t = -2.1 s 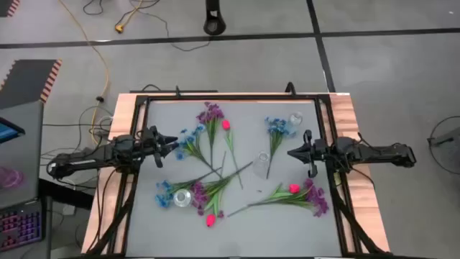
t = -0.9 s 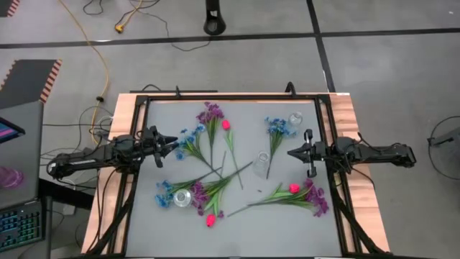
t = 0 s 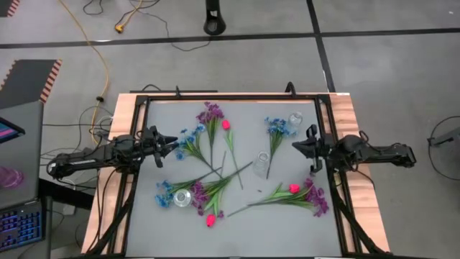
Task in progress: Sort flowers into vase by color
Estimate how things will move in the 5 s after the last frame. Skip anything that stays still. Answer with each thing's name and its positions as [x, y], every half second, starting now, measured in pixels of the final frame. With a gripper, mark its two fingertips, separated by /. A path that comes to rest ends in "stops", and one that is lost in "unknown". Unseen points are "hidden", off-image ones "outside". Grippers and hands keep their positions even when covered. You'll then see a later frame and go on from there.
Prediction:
blue flower bunch: [276, 138] [276, 138] [276, 138] [276, 138] [276, 138] [276, 138] [276, 138] [276, 138] [275, 139] [273, 134] [272, 128]
robot's right gripper: [292, 144]/[292, 144] [299, 141]/[297, 135] [306, 132]/[302, 125] [287, 128]/[290, 123] [286, 133]/[293, 133] [278, 141]/[285, 142] [272, 141]/[279, 142] [271, 144]/[279, 146] [272, 146]/[277, 147] [274, 146]/[275, 146] [271, 138]/[272, 138]

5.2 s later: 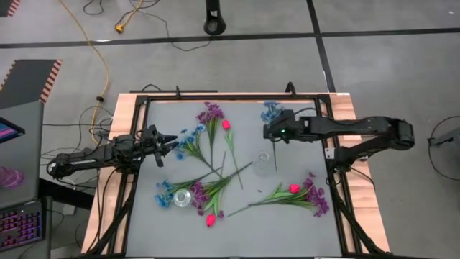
blue flower bunch: [272, 125] [291, 99] [305, 80] [307, 76] [302, 80] [297, 83] [297, 84] [300, 90] [300, 99] stops
robot's right gripper: [271, 128]/[272, 128] [286, 100]/[287, 100] [304, 82]/[305, 82] [304, 80]/[305, 79] [298, 85]/[299, 85] [294, 88]/[295, 87] [294, 88]/[295, 87] [298, 92]/[305, 89] [301, 107]/[310, 103] [300, 120]/[308, 115] [297, 127]/[304, 122]

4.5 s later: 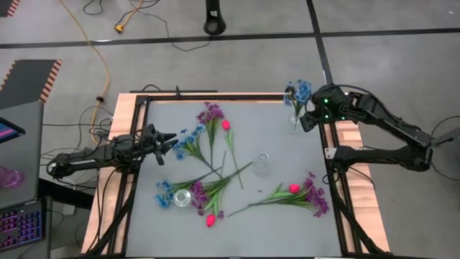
wide blue flower bunch: [193, 148] [193, 148] [193, 148] [193, 148] [193, 148] [193, 148] [194, 144] [195, 140] [196, 123] [205, 105] [236, 103]
robot's left gripper: [177, 135]/[179, 140] [178, 137]/[178, 140] [185, 143]/[185, 144] [181, 149]/[185, 148] [191, 159]/[195, 157] [197, 157]/[201, 154] [198, 158]/[202, 155] [199, 152]/[199, 152] [199, 133]/[199, 133] [211, 115]/[211, 115] [245, 114]/[245, 114]
robot's right gripper: [300, 120]/[308, 115] [297, 127]/[304, 122] [296, 131]/[302, 125] [294, 129]/[300, 124] [293, 129]/[300, 123] [292, 128]/[299, 122] [292, 128]/[299, 122] [292, 128]/[299, 122] [295, 126]/[300, 120] [293, 124]/[299, 118] [291, 119]/[297, 114]

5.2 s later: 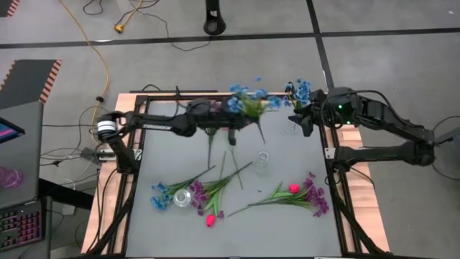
wide blue flower bunch: [252, 106] [271, 109] [272, 110] [278, 107] [301, 102] [321, 105] [327, 105] [325, 105] stops
robot's left gripper: [259, 118]/[259, 118] [274, 121]/[274, 121] [275, 123]/[275, 123] [275, 122]/[274, 128] [269, 122]/[267, 128] [267, 121]/[266, 128] stops
robot's right gripper: [288, 119]/[293, 112] [276, 124]/[278, 115] [264, 123]/[266, 116] [270, 117]/[270, 117] [293, 113]/[293, 112] [310, 105]/[310, 104] [313, 100]/[313, 100] stops

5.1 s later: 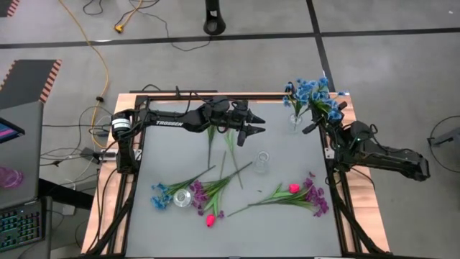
wide blue flower bunch: [322, 104] [314, 101] [312, 104] [307, 107] [306, 110] stops
purple flower bunch: [212, 124] [212, 124] [212, 124] [212, 124] [212, 124] [212, 124] [212, 124] [213, 124] [215, 124] [218, 124] [223, 118]
robot's left gripper: [265, 123]/[265, 129] [265, 123]/[265, 130] [257, 121]/[257, 128] [239, 124]/[240, 131] [219, 131]/[221, 137] [209, 138]/[211, 145] [203, 134]/[207, 138] [210, 137]/[215, 141] [210, 135]/[214, 138] stops
robot's right gripper: [309, 100]/[310, 99] [304, 100]/[305, 99] [301, 104]/[308, 100] [298, 111]/[308, 105] [301, 122]/[310, 116] [300, 136]/[307, 132] [298, 140]/[304, 137] [295, 141]/[301, 137] [287, 145]/[293, 140] [283, 152]/[288, 146] [284, 154]/[288, 149]

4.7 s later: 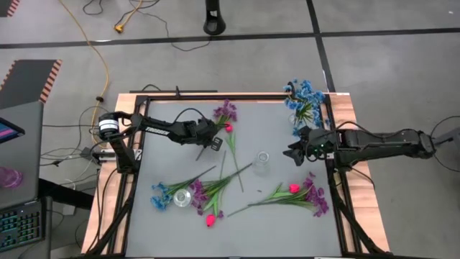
purple flower bunch: [219, 124] [226, 115] [239, 106] [251, 107] [272, 115] [284, 121] [289, 127] [290, 128] [283, 145] [275, 147] [275, 149]
robot's left gripper: [212, 137]/[212, 137] [214, 131]/[214, 131] [229, 124]/[229, 124] [246, 126]/[246, 126] [266, 134]/[266, 134] [277, 141]/[277, 141] [277, 143]/[277, 143] [277, 145]/[277, 145] [277, 146]/[277, 151] [270, 146]/[268, 150] [262, 141]/[259, 144]
robot's right gripper: [283, 153]/[288, 147] [288, 155]/[293, 149] [298, 149]/[303, 142] [300, 149]/[304, 142] [300, 154]/[304, 146] stops

